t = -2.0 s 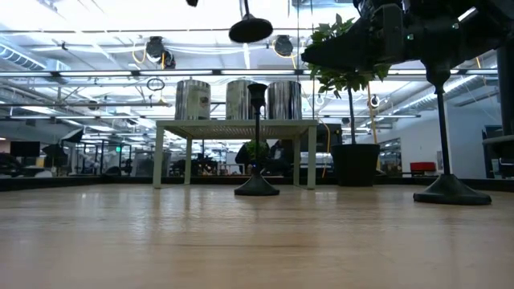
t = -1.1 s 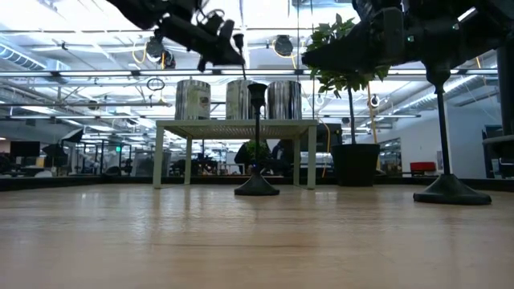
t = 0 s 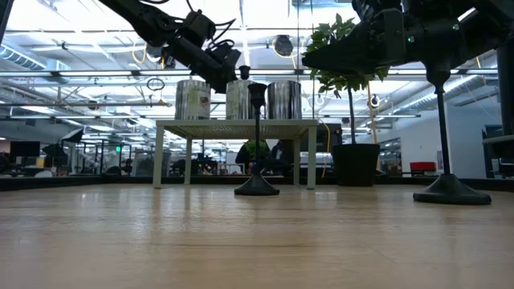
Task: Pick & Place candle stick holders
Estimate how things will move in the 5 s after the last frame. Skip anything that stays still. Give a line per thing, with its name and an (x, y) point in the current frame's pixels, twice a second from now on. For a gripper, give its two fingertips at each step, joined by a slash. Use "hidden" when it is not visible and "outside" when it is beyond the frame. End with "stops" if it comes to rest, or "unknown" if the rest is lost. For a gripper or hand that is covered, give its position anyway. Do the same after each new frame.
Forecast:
black candlestick holder: (257, 141) (257, 141) (257, 141) (257, 141) (257, 141) (257, 141) (257, 141) (257, 141) (257, 141) (257, 141) (254, 114)
robot's left gripper: (247, 94)/(247, 94) (247, 95)/(249, 94) (246, 95)/(249, 93) (246, 95)/(250, 92) (238, 81)/(243, 77) (209, 54)/(209, 47) (209, 59)/(200, 50) (228, 108)/(225, 102) (251, 134)/(255, 131) (269, 120)/(274, 117) (268, 125)/(269, 125)

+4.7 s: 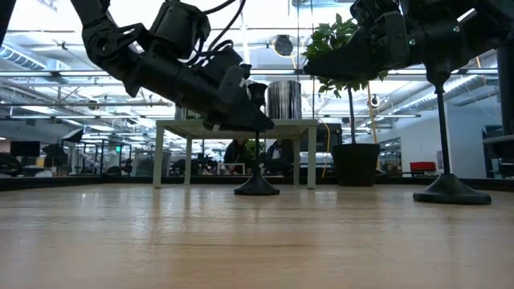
black candlestick holder: (257, 141) (253, 96) (248, 51) (217, 28) (206, 52) (203, 75) (203, 79) (204, 81) (205, 86) (205, 92) (205, 91)
robot's left gripper: (267, 127)/(272, 124) (269, 124)/(270, 124) (258, 28)/(258, 28) outside (214, 40)/(214, 40) (212, 76)/(212, 76) (211, 88)/(211, 88) (212, 87)/(213, 87) (216, 95)/(216, 95) (215, 103)/(219, 102) (216, 102)/(220, 101)

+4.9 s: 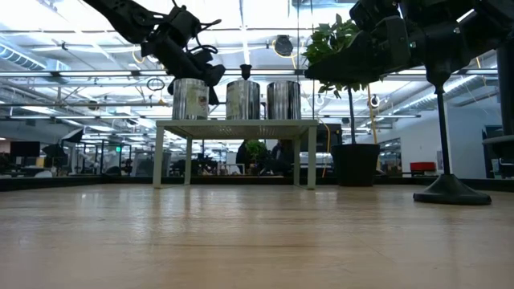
black candlestick holder: (445, 133) (445, 133) (445, 133) (445, 133) (444, 132) (442, 130) (443, 131) (444, 133) (443, 132) (408, 95) (339, 46)
robot's left gripper: (216, 102)/(219, 102) (217, 101)/(222, 100) (212, 88)/(221, 86) (202, 47)/(210, 42) (189, 32)/(196, 25) (191, 30)/(196, 22) stops
robot's right gripper: (312, 73)/(308, 76) (312, 73)/(308, 76) (312, 73)/(308, 76) (312, 73)/(308, 76) (334, 70)/(328, 72) (392, 27)/(369, 38) (444, 44)/(405, 61) (433, 46)/(400, 59) (426, 83)/(403, 91) (410, 74)/(401, 77) outside

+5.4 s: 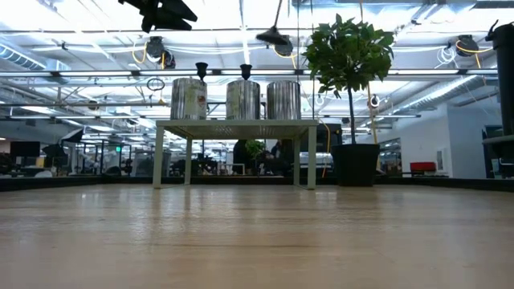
black candlestick holder: (278, 14) (266, 41) (276, 64) (282, 77) (284, 88) (286, 89) (288, 93) stops
robot's left gripper: (192, 28)/(196, 20) (192, 28)/(196, 20) (192, 28)/(196, 20) (192, 28)/(196, 20) (192, 28)/(196, 20) (192, 28)/(196, 20) (192, 28)/(196, 20) (192, 29)/(196, 21) (191, 29)/(196, 21) (190, 26)/(194, 19) (155, 4)/(155, 3)
robot's right gripper: outside (258, 18)/(263, 18) (268, 46)/(273, 46) (277, 68)/(282, 67) (283, 79)/(288, 79) (278, 80)/(285, 81) (277, 83)/(285, 84) (274, 72)/(287, 74) (268, 56)/(281, 56) (260, 23)/(270, 24) (311, 1)/(311, 2)

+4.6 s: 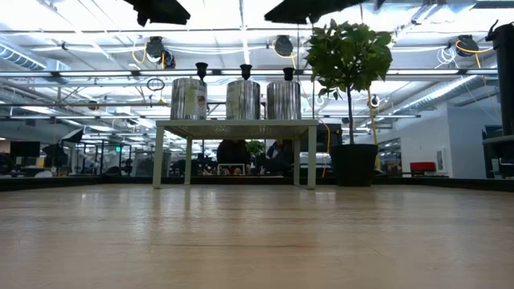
robot's left gripper: (188, 22)/(191, 17) outside (141, 27)/(141, 27) (150, 52)/(150, 52) (148, 72)/(148, 72) (149, 82)/(148, 80) stops
robot's right gripper: (265, 18)/(271, 19) (320, 2)/(320, 2) (362, 32)/(362, 32) (385, 57)/(385, 57) (388, 68)/(388, 68) stops

